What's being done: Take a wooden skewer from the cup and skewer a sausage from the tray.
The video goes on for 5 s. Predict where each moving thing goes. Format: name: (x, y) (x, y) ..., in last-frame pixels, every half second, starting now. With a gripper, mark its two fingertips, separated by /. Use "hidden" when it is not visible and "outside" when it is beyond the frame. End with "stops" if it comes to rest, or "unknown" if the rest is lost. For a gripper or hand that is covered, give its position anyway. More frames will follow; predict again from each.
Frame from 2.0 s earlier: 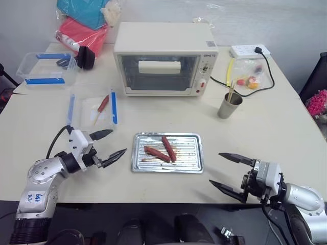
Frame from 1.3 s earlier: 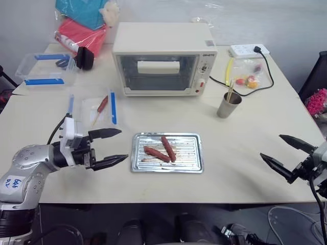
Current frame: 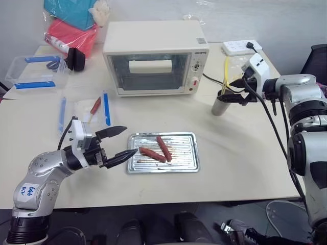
wooden skewer: (222, 94) (221, 94) (221, 93) (221, 93) (223, 94) (224, 83) (227, 43) (191, 65) (185, 72) (181, 75) (173, 80)
metal cup: (223, 103) (222, 102) (222, 102) (221, 102) (225, 101) (225, 101) (225, 101) (231, 101) stops
left gripper: (128, 128)/(138, 149) (128, 129)/(139, 151) (125, 128)/(137, 150) (126, 127)/(138, 148) (127, 126)/(138, 147) (127, 125)/(139, 146) (133, 117)/(147, 136) (160, 93)/(178, 110) (169, 67)/(191, 82) (177, 69)/(187, 75) (178, 76)/(181, 78)
right gripper: (229, 84)/(217, 97) (223, 85)/(219, 91) (225, 78)/(222, 82) (223, 77)/(219, 81) (218, 79)/(215, 82) (221, 65)/(219, 67) (234, 10)/(236, 15) (204, 36)/(206, 41) (201, 41)/(203, 46) (198, 44)/(199, 49) (202, 53)/(202, 59)

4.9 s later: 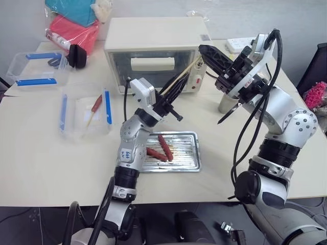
wooden skewer: (181, 75) (140, 98) (99, 121) (91, 123) (93, 122) (93, 122) (96, 122) (101, 123) (103, 123) (122, 141) (140, 152)
red sausage: (166, 148) (166, 148) (166, 148) (167, 148) (166, 148) (166, 149) (167, 147) (168, 146) (167, 147) (188, 144) (191, 150)
left gripper: (186, 71)/(189, 73) (145, 94)/(148, 97) (104, 117)/(107, 120) (95, 120)/(98, 123) (98, 120)/(101, 122) (99, 119)/(102, 122) (101, 119)/(104, 122) (105, 120)/(108, 123) (107, 121)/(110, 124) (128, 140)/(129, 143) (142, 150)/(143, 155)
right gripper: (199, 46)/(200, 51) (214, 83)/(211, 94) (229, 119)/(222, 138) (185, 133)/(174, 151) (169, 137)/(160, 148) (164, 140)/(157, 148) (167, 141)/(160, 148) (166, 141)/(161, 148) (165, 142)/(159, 149) (180, 141)/(180, 147) (181, 148)/(182, 154)

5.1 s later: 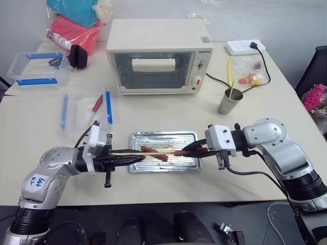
wooden skewer: (144, 154) (146, 154) (148, 154) (149, 154) (149, 154) (149, 154) (151, 152) (154, 152) (159, 157) (164, 154) (169, 151)
left gripper: (145, 152)/(146, 157) (146, 153)/(147, 157) (147, 153)/(148, 157) (148, 153)/(149, 157) (149, 153)/(150, 157) (149, 153)/(150, 157) (150, 151)/(152, 156) (152, 151)/(153, 156) (158, 155)/(159, 160) (162, 152)/(163, 157) (167, 150)/(168, 154)

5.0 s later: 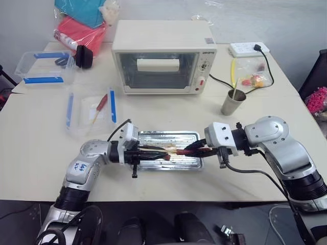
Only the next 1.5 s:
wooden skewer: (169, 151) (120, 142) (73, 108) (89, 110)
red sausage: (194, 152) (142, 134) (80, 92) (92, 102)
left gripper: (167, 150)/(168, 154) (121, 141)/(123, 145) (72, 107)/(78, 107) (82, 96)/(98, 95)
right gripper: (184, 149)/(185, 156) (202, 128)/(200, 157) (209, 103)/(194, 130) (211, 104)/(195, 132)

